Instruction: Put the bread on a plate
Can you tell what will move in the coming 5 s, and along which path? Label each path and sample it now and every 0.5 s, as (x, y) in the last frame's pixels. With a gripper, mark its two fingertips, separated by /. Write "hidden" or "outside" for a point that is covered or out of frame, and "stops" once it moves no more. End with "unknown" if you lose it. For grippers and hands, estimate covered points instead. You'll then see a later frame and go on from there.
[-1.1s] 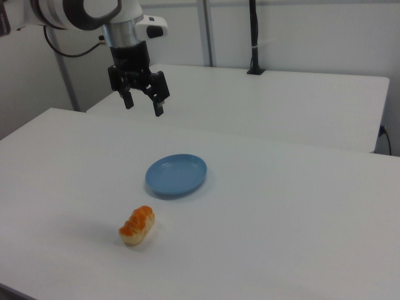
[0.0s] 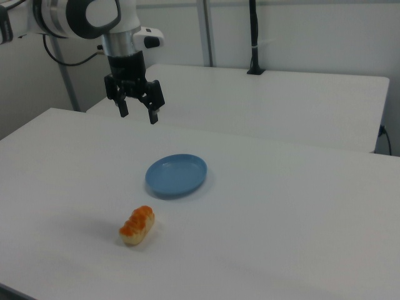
orange-topped bread roll: (137, 225) (137, 225) (138, 224) (139, 221) (141, 219) (148, 208) (159, 192) (170, 176) (175, 169) stops
gripper: (155, 122)/(128, 116) (142, 146)/(115, 142) (148, 190)/(121, 189) (150, 223)/(122, 224) (150, 232)/(130, 233) (155, 195)/(145, 196) (166, 161)/(157, 161) (181, 174)/(168, 174) (185, 158)/(162, 158) (154, 122)/(129, 119) (145, 117)/(119, 113)

